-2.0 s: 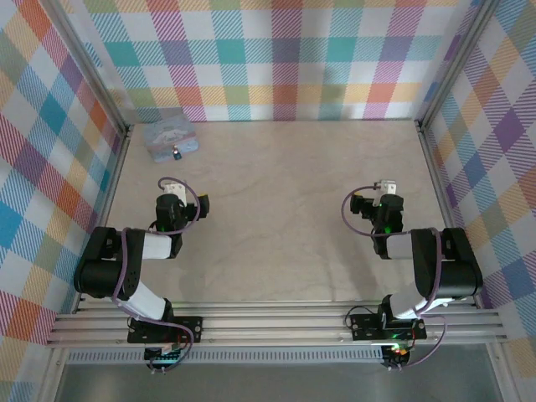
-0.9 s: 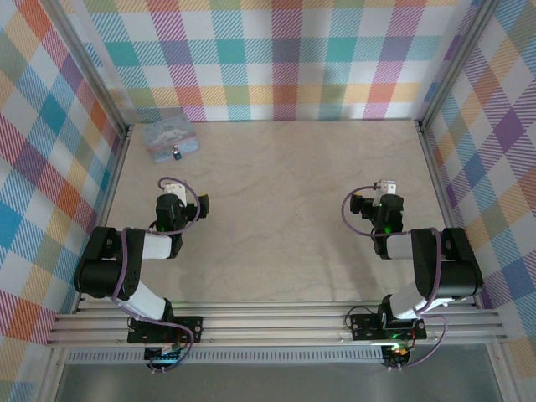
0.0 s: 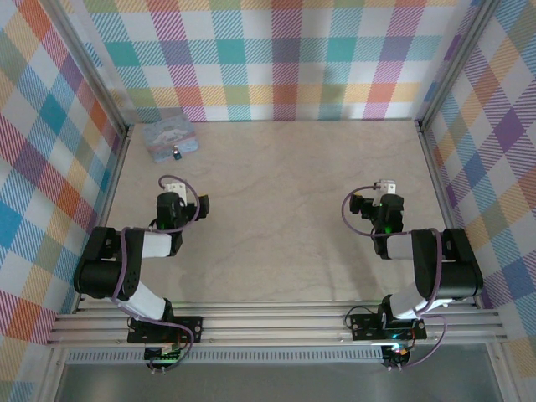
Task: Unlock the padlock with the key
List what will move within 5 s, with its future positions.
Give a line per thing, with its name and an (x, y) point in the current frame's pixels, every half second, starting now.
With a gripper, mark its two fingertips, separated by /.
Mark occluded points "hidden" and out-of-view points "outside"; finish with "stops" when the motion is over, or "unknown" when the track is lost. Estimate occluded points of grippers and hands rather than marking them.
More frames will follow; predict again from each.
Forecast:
light blue tin box: (171, 139) (171, 139) (171, 139) (171, 139) (170, 138) (178, 143) (208, 162) (255, 187) (255, 187) (264, 183) (290, 171)
small teal padlock: (177, 154) hidden (177, 154) (177, 154) (176, 153) (183, 158) (210, 178) (253, 207) (255, 207) (265, 203) (290, 190)
robot's left gripper: (173, 198)/(201, 196) (160, 144)/(184, 135) (170, 139)/(188, 129) (172, 138)/(188, 128) (171, 134)/(184, 121) (177, 140)/(190, 127) (223, 160)/(238, 152) (245, 187)/(265, 182) (213, 208)/(227, 199) (234, 189)/(245, 182) (269, 177)/(280, 171)
robot's right gripper: (358, 193)/(386, 195) (360, 176)/(389, 180) (351, 193)/(377, 200) (350, 197)/(375, 206) (349, 199)/(374, 209) (347, 199)/(370, 210) (333, 207)/(355, 218) (300, 194)/(321, 201) (276, 190)/(293, 194) (274, 182)/(285, 185) (307, 169)/(318, 172)

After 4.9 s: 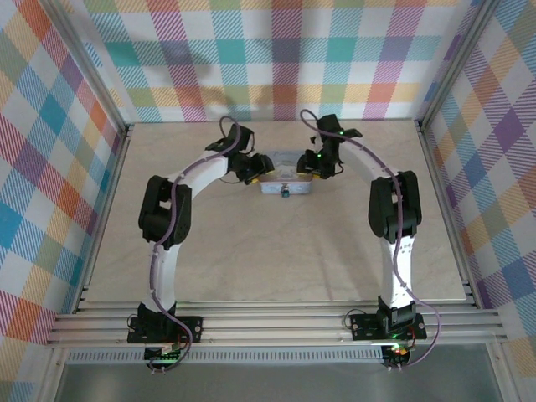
light blue tin box: (286, 173) (308, 166) (313, 171) stops
small teal padlock: (285, 192) (309, 184) (313, 189) (316, 193) (316, 193) (316, 193) hidden hidden hidden hidden hidden
small metal keys on a ring: hidden hidden hidden (385, 204) (385, 204) (379, 204) (347, 200) (315, 196) (286, 193) (277, 197) (276, 199)
robot's left gripper: (261, 178)/(272, 171) (284, 175)/(295, 169) (290, 179)/(303, 172) (278, 178)/(293, 173) (261, 203)/(277, 199) (257, 211)/(273, 208) (256, 211)/(271, 208) (250, 201)/(263, 198) (240, 208)/(250, 199) (250, 203)/(258, 191) (262, 203)/(268, 195)
robot's right gripper: (299, 173)/(310, 175) (320, 159)/(333, 163) (338, 162)/(352, 165) (375, 183)/(390, 189) (386, 194)/(397, 198) (387, 202)/(395, 205) (387, 208)/(387, 208) (355, 189)/(355, 189) (287, 196)/(287, 196) (280, 203)/(280, 203) (278, 205)/(278, 205)

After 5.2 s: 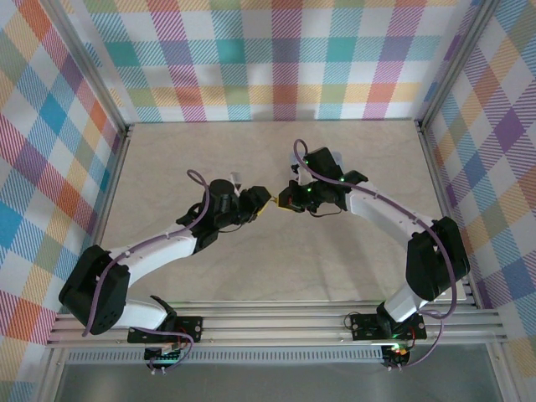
small metal keys on a ring: (276, 199) (276, 200) (276, 200) (270, 197) (266, 198) (263, 203) (261, 208) (260, 206) (259, 200) (258, 194) (258, 195)
robot's left gripper: (267, 201)/(272, 195) (271, 203)/(276, 197) (274, 198)/(274, 198) (269, 195)/(269, 195) (266, 190)/(267, 190) (265, 199)/(265, 199) (264, 202)/(264, 201) (245, 186)/(257, 180) (252, 183)/(259, 181) (259, 179)/(262, 179) (257, 186)/(261, 186)
robot's right gripper: (278, 205)/(278, 205) (277, 206)/(277, 206) (277, 207)/(277, 207) (278, 202)/(289, 204) (281, 216)/(290, 204) (264, 214)/(271, 200) (265, 207)/(265, 205) (267, 202)/(268, 201) (257, 194)/(257, 194) (256, 199)/(256, 199) (255, 198)/(256, 198)

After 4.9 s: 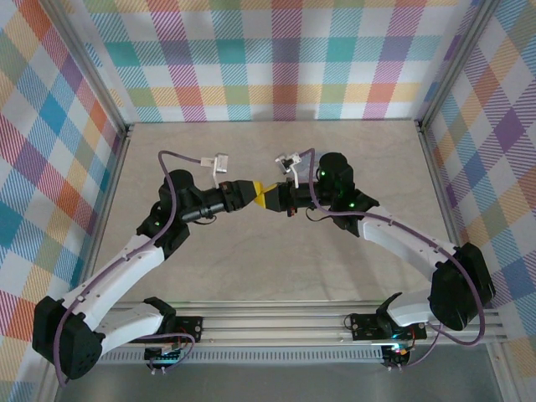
small metal keys on a ring: (258, 194) (257, 196) (257, 196) (265, 201) (264, 199) (264, 198) (264, 196) (264, 195) (265, 196) stops
robot's left gripper: (256, 186)/(261, 185) (257, 189)/(257, 189) (256, 186)/(256, 186) (265, 197)/(265, 197) (265, 194)/(265, 194) (253, 182)/(262, 183) (256, 190)/(260, 189) (260, 188)/(265, 187) (265, 191)/(266, 191) (266, 188)/(266, 188) (271, 192)/(271, 192)
robot's right gripper: (255, 198)/(256, 198) (255, 200)/(259, 196) (268, 210)/(273, 203) (262, 209)/(264, 204) (261, 203)/(261, 203) (264, 200)/(264, 200) (264, 199)/(264, 199) (264, 201)/(264, 201) (265, 203)/(265, 203) (280, 203)/(283, 199) (274, 206)/(276, 203)

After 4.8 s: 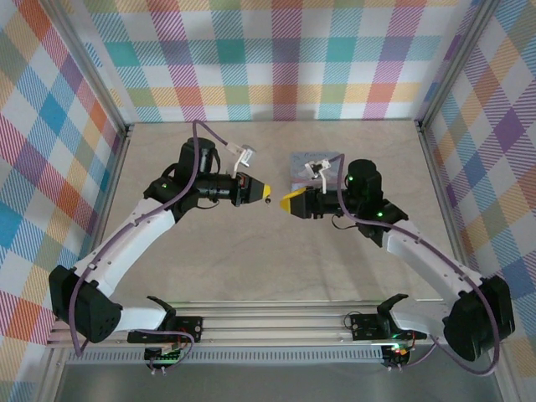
robot's left gripper: (270, 190)/(270, 190) (272, 193)/(272, 193) (273, 190)/(273, 190) (267, 187)/(269, 188) (260, 184)/(266, 184) (270, 189)/(274, 189) (273, 190)/(276, 190) (273, 191)/(273, 191) (276, 193)/(276, 193) (277, 195)/(277, 195) (272, 191)/(275, 192)
robot's right gripper: (281, 203)/(284, 200) (271, 205)/(272, 204) (269, 202)/(269, 202) (273, 200)/(273, 200) (274, 199)/(274, 199) (276, 198)/(276, 198) (276, 199)/(276, 199) (278, 202)/(282, 199) (278, 204)/(279, 202) (274, 204)/(275, 202) (273, 202)/(273, 202)

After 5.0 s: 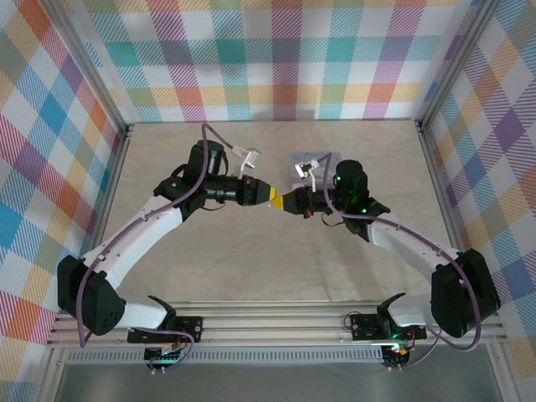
small metal keys on a ring: (272, 203) (269, 209) (267, 213) (265, 217) (266, 215) (266, 214) (266, 210) stops
robot's left gripper: (271, 191)/(274, 192) (260, 195)/(264, 195) (262, 196)/(266, 196) (264, 206)/(269, 207) (265, 207)/(266, 207) (266, 204)/(266, 204) (265, 203)/(265, 203) (268, 200)/(268, 200) (268, 201)/(270, 201) (260, 193)/(268, 192) (267, 199)/(273, 198)
robot's right gripper: (273, 202)/(274, 202) (271, 207)/(271, 207) (265, 217)/(265, 217) (265, 215)/(265, 214) (266, 213)/(266, 213) (266, 213)/(269, 210) (274, 212)/(278, 208) (268, 213)/(272, 210) stops

